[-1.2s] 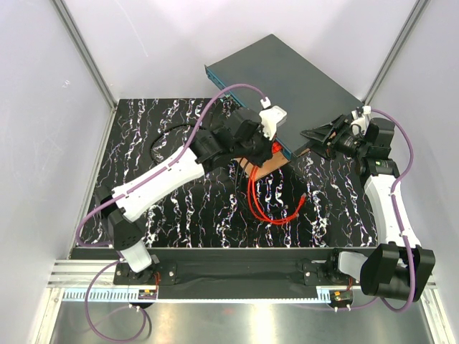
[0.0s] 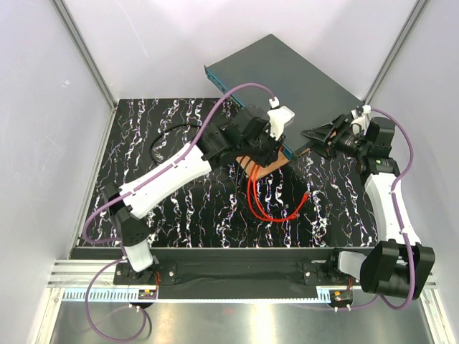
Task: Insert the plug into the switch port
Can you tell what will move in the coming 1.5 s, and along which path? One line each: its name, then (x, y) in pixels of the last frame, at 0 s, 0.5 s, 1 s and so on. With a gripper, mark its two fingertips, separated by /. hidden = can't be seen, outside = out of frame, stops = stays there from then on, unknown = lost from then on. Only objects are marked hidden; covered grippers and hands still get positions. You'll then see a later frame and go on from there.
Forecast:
robot's left gripper: (271, 153)/(276, 157) (229, 144)/(243, 158) (168, 145)/(187, 152) (145, 155)/(167, 157)
robot's right gripper: (303, 134)/(306, 143) (304, 134)/(307, 144) (335, 138)/(343, 151) (355, 165)/(368, 175)

